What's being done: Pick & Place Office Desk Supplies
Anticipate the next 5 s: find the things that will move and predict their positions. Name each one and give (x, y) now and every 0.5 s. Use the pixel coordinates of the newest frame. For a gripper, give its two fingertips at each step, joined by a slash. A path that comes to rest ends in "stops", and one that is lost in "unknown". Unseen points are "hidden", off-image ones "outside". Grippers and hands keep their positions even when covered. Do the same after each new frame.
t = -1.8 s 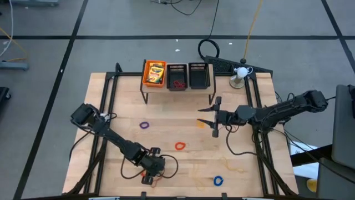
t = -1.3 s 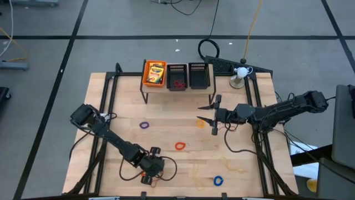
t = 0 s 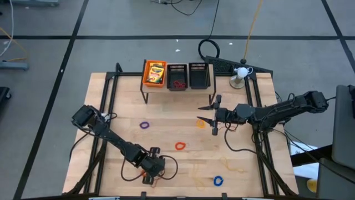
red rubber band: (157, 178) (163, 164) (171, 132) (174, 100) (173, 84) (173, 78) (176, 77) (178, 78) stops
robot's left gripper: (157, 169)/(157, 170) (166, 160)/(166, 160) (171, 128)/(171, 128) (171, 92)/(171, 92) (169, 74)/(170, 74) (169, 67)/(169, 67) (173, 67)/(173, 67) (176, 69)/(177, 71) (182, 87)/(183, 93) (182, 126)/(181, 131) (180, 134)/(179, 140)
robot's right gripper: (197, 116)/(198, 109) (197, 116)/(198, 109) (197, 116)/(198, 109) (197, 116)/(198, 108) (197, 116)/(198, 108) (197, 116)/(198, 108) (197, 116)/(198, 108) (197, 116)/(198, 108) (198, 123)/(198, 116) (206, 145)/(206, 138) (207, 146)/(208, 140)

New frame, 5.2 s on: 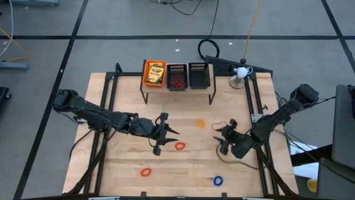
red rubber band: (224, 127) (224, 127) (224, 127) (223, 127) (221, 127) (216, 121) (207, 104) (197, 87) (189, 78) (181, 74) (177, 74)
robot's left gripper: (179, 134)/(178, 139) (178, 124)/(177, 129) (177, 121)/(176, 126) (177, 121)/(176, 126) (177, 120)/(176, 125) (176, 118)/(176, 123) (176, 118)/(176, 123) (175, 126)/(175, 131) stops
robot's right gripper: (214, 136)/(216, 130) (220, 131)/(222, 126) (224, 130)/(227, 125) (226, 129)/(229, 126) (222, 126)/(222, 126) (209, 119)/(209, 119) (200, 101)/(200, 101) (196, 82)/(196, 82) (186, 70)/(186, 70) (180, 63)/(180, 63) (181, 62)/(182, 59)

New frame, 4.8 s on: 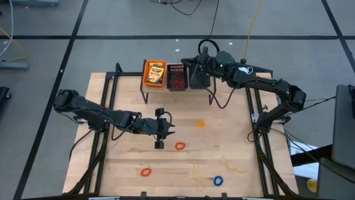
red rubber band: (178, 71) (176, 78) stops
robot's left gripper: (175, 127)/(175, 131) (175, 127)/(175, 132) (179, 127)/(178, 132) (178, 135)/(178, 140) (181, 137)/(180, 142) (182, 141)/(182, 147) (182, 162)/(180, 166) (185, 161)/(184, 165) (192, 161)/(190, 165) (196, 166)/(193, 170) (198, 168)/(195, 172)
robot's right gripper: (182, 60)/(182, 59) (180, 64)/(183, 58) (190, 106)/(190, 98) (201, 144)/(200, 137) (203, 141)/(202, 133) (202, 137)/(201, 130) (200, 133)/(200, 126) stops

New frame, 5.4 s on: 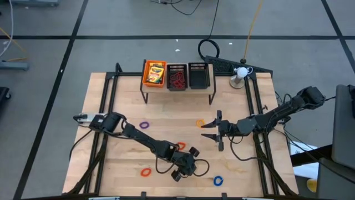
yellow rubber band: (231, 166) (231, 166) (231, 166) (231, 166) (231, 166) (231, 166) (231, 166) (231, 166) (231, 166) (222, 160) (209, 139)
robot's left gripper: (196, 168)/(193, 171) (194, 167)/(191, 171) (193, 167)/(190, 171) (188, 168)/(185, 171) (190, 147)/(188, 151) (163, 138)/(163, 143) (155, 128)/(155, 133) stops
robot's right gripper: (201, 133)/(201, 127) (201, 133)/(201, 127) (201, 133)/(201, 127) (201, 133)/(201, 127) (204, 142)/(203, 135) (213, 148)/(213, 143) (225, 161)/(226, 158) (226, 163)/(228, 160) (229, 160)/(229, 160) (219, 158)/(219, 158) (208, 136)/(208, 136)

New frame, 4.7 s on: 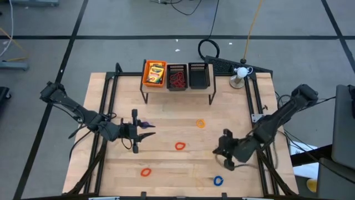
yellow rubber band: (219, 158) (202, 126) (191, 94) (185, 84) (179, 73) (177, 76) (179, 82) stops
robot's left gripper: (156, 127)/(156, 132) (155, 127)/(156, 133) (158, 130)/(158, 135) (160, 131)/(161, 136) (160, 131)/(160, 137) (160, 131)/(160, 137) (160, 131)/(160, 137) (160, 131)/(161, 136) (162, 129)/(163, 134) (164, 137)/(163, 142) (163, 140)/(162, 145)
robot's right gripper: (214, 152)/(214, 152) (203, 120)/(203, 120) (195, 87)/(195, 87) (183, 73)/(183, 73) (180, 62)/(180, 62) (179, 65)/(179, 65) (180, 64)/(182, 59) (187, 131)/(185, 125) (197, 169)/(195, 163) (197, 173)/(196, 168) (198, 172)/(195, 167)

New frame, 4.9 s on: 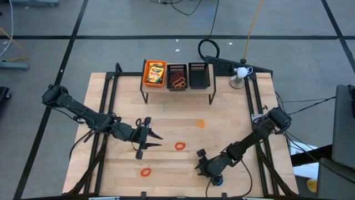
yellow rubber band: (197, 177) (197, 174) (197, 171) (196, 160) (194, 120) (191, 87) (179, 76) (173, 76) (179, 72) (176, 81) (176, 82)
robot's right gripper: (198, 173)/(195, 168) (198, 168)/(196, 165) (197, 166)/(197, 166) (198, 154)/(198, 154) (201, 106)/(201, 106) (194, 78)/(194, 78) (179, 69)/(179, 69) (177, 62)/(177, 62) (178, 62)/(178, 62) (178, 62)/(179, 60) (178, 87)/(176, 80)

